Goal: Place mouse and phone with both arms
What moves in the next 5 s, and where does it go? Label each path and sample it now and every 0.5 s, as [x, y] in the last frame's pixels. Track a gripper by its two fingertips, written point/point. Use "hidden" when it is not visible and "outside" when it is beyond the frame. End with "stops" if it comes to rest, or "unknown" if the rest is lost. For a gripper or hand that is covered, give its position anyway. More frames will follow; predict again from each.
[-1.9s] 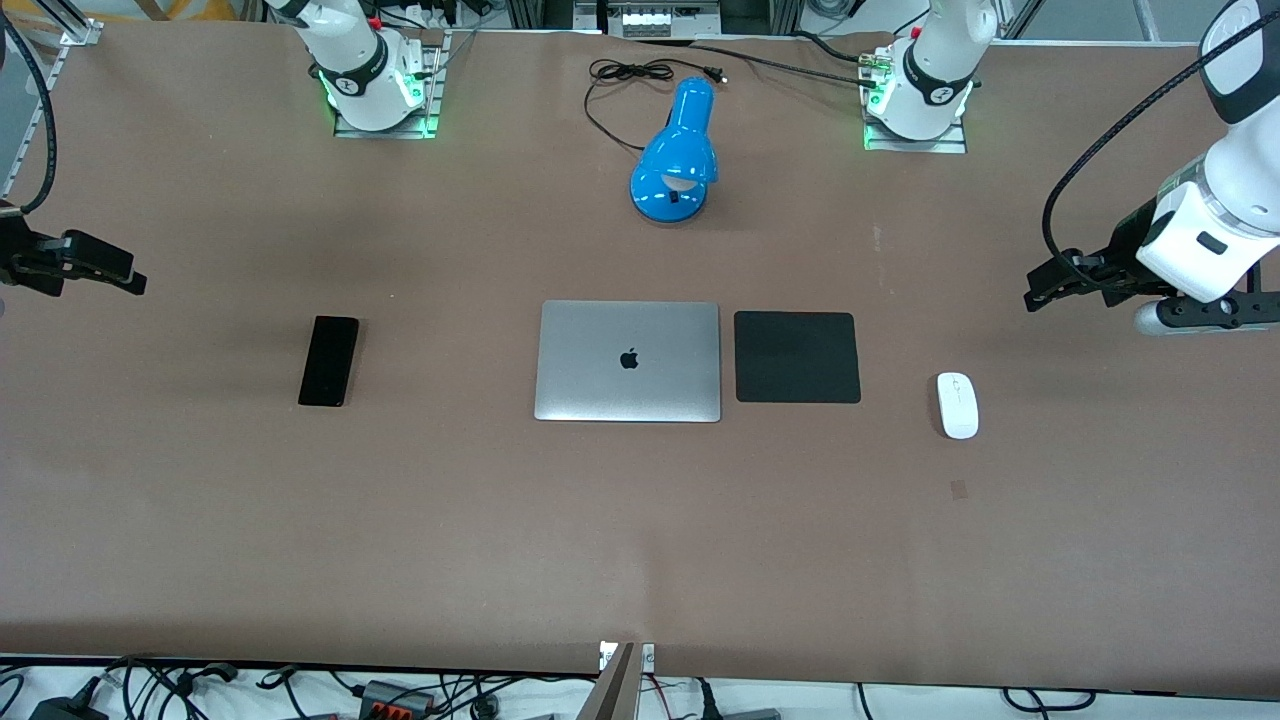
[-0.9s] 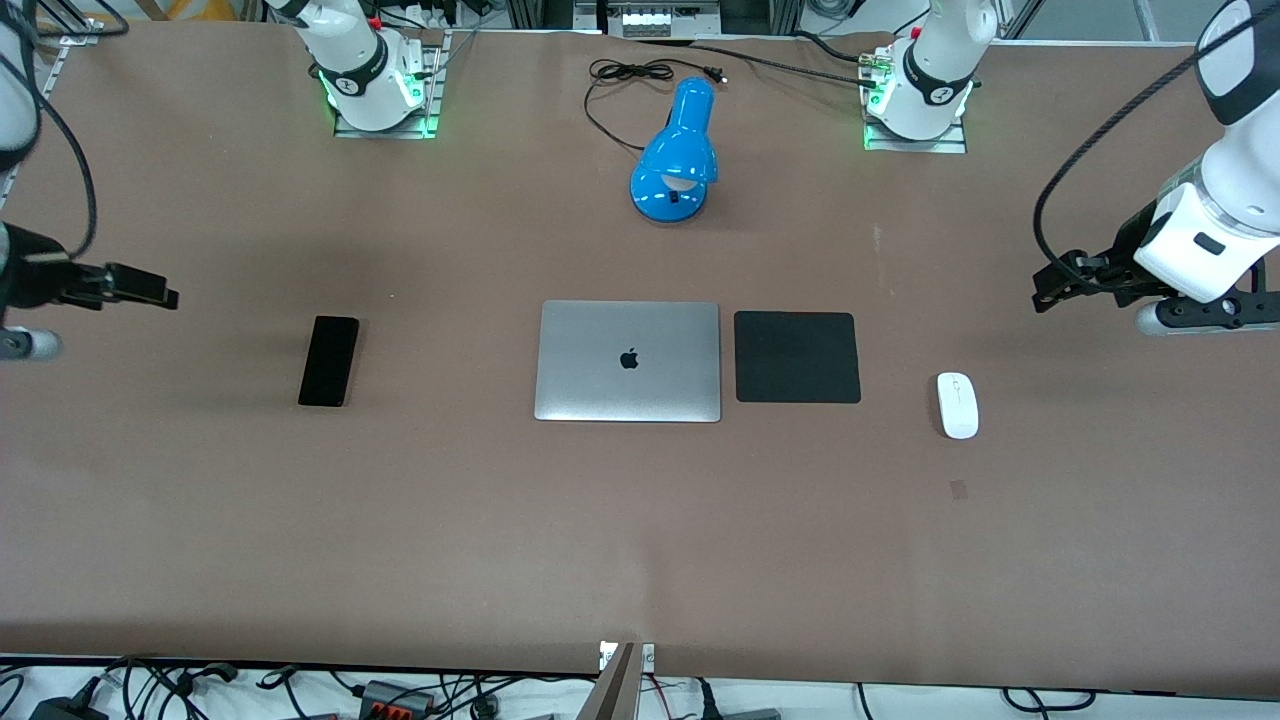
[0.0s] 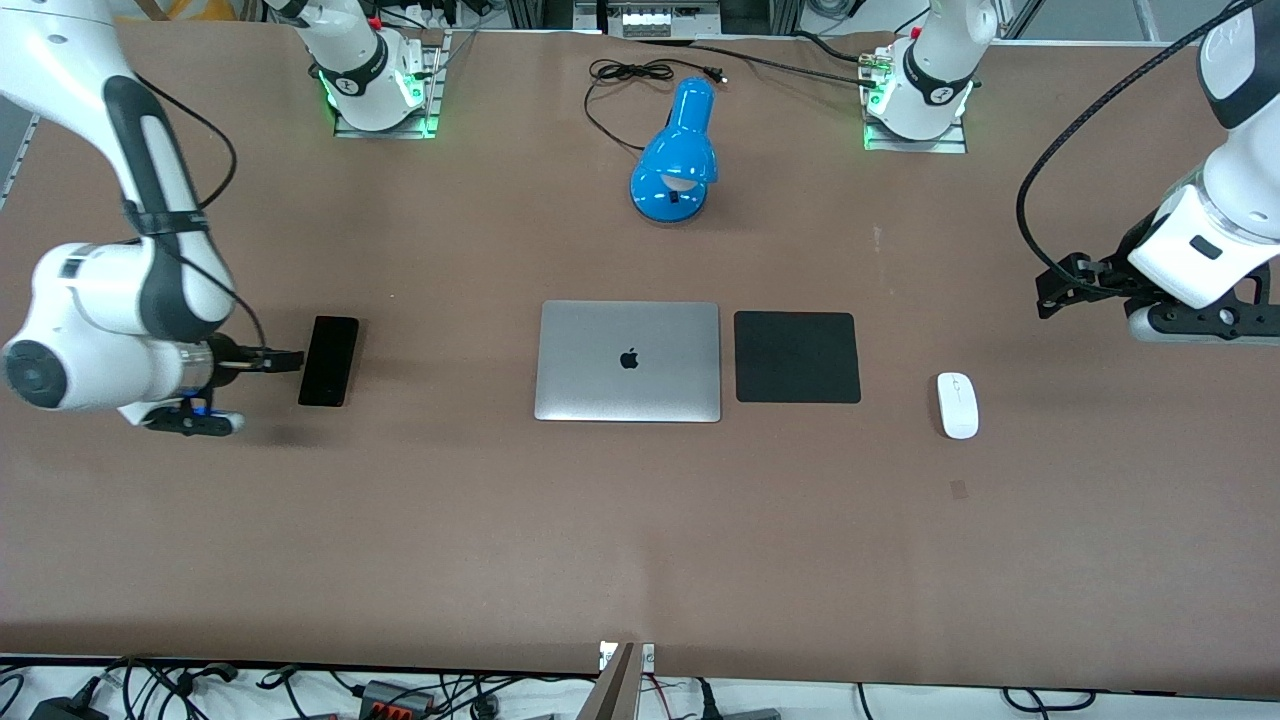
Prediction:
robot's left gripper: [1043, 312]/[1123, 314] [1052, 373]/[1128, 374] [1006, 420]/[1069, 420] [958, 429]/[1014, 431] [938, 421]/[989, 422] [934, 409]/[977, 410] [938, 408]/[971, 409] [957, 415]/[998, 419] [822, 380]/[861, 386] [791, 377]/[826, 380] [785, 368]/[818, 368]
robot's right gripper: [246, 352]/[298, 357] [280, 346]/[331, 351] [284, 343]/[334, 350] [291, 340]/[340, 348] [297, 338]/[345, 347] stops

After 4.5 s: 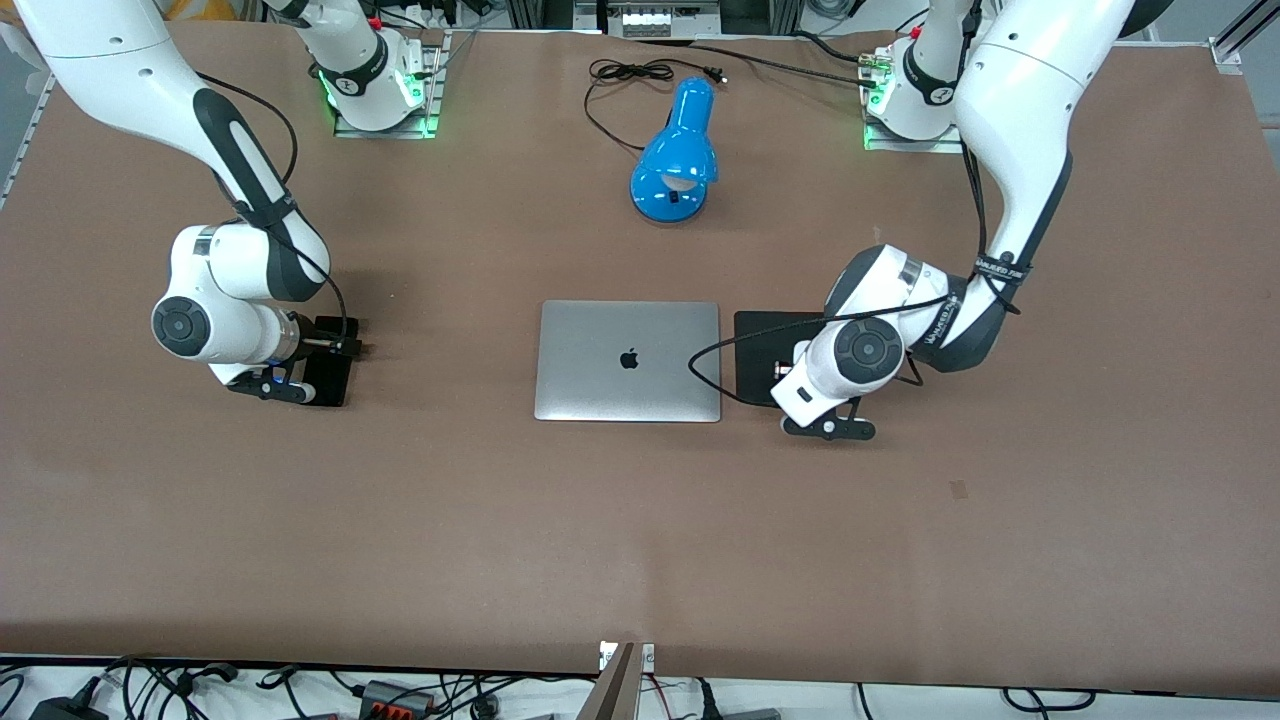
black phone: [330, 360] [325, 360] [379, 349] [432, 349] [457, 350] stops
robot's left gripper: [791, 377]/[826, 380] [785, 368]/[818, 368] [784, 367]/[818, 368] [787, 375]/[840, 375] [886, 399]/[950, 408] [1015, 350]/[1097, 356] [1027, 350]/[1112, 356] [1029, 352]/[1114, 357] [1043, 343]/[1122, 342] [1077, 289]/[1154, 295] [1058, 274]/[1134, 283]
robot's right gripper: [308, 337]/[354, 346] [306, 339]/[346, 344] [348, 328]/[390, 331] [417, 326]/[458, 330] [440, 328]/[480, 333] [426, 335]/[475, 344] [329, 321]/[389, 338] [192, 273]/[259, 289] [176, 257]/[241, 275] [138, 216]/[202, 246] [126, 252]/[193, 275]

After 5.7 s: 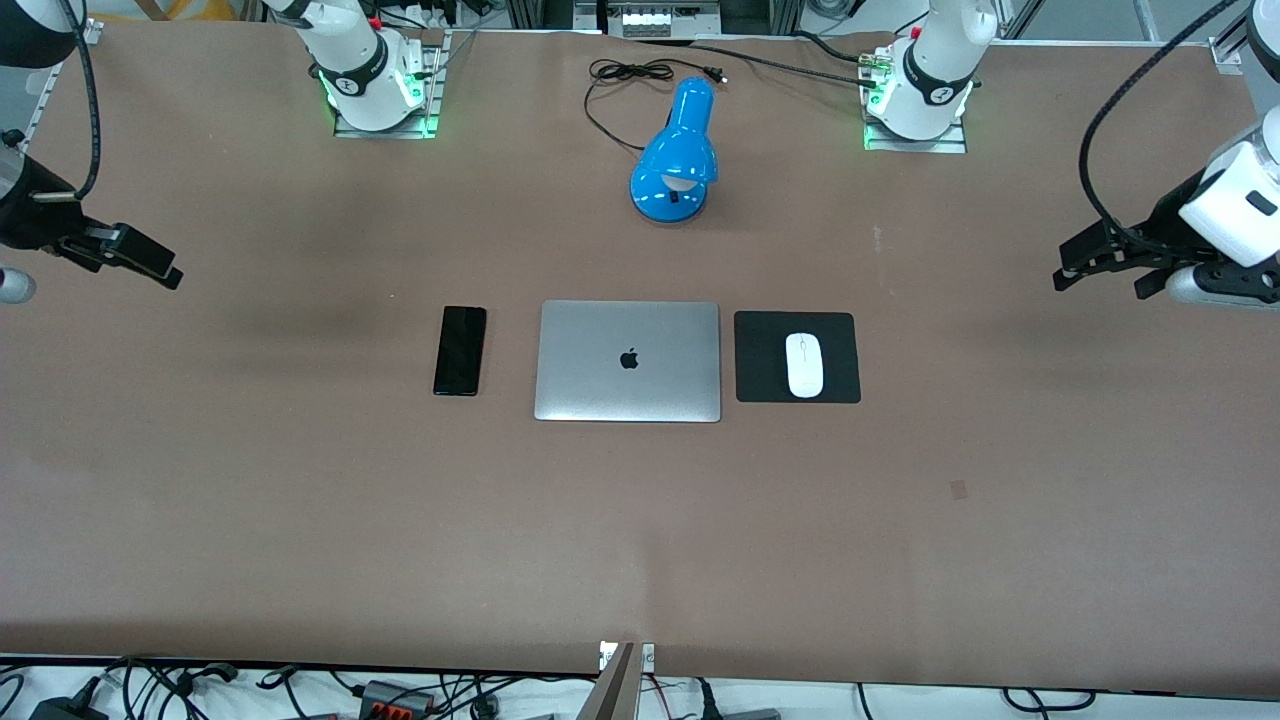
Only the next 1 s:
robot's left gripper: [1058, 285]/[1134, 292] [1070, 298]/[1145, 304] [1073, 310]/[1149, 317]

